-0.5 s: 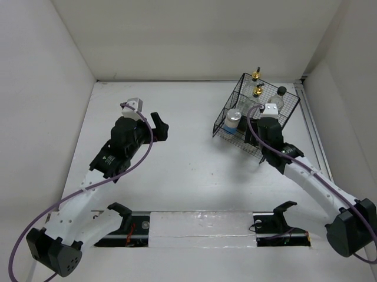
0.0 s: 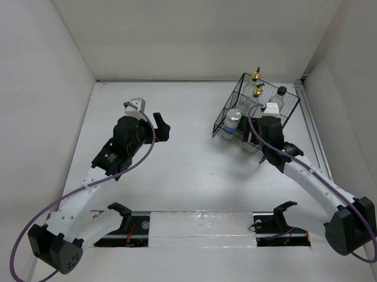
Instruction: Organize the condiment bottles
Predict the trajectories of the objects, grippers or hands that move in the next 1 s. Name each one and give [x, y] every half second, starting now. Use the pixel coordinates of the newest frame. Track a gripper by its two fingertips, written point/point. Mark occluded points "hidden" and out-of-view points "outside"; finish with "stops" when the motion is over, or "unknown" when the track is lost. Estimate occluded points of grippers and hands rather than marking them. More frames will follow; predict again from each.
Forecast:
robot's right gripper: [246, 130]/[264, 131] [252, 118]/[275, 120] [233, 123]/[251, 111]

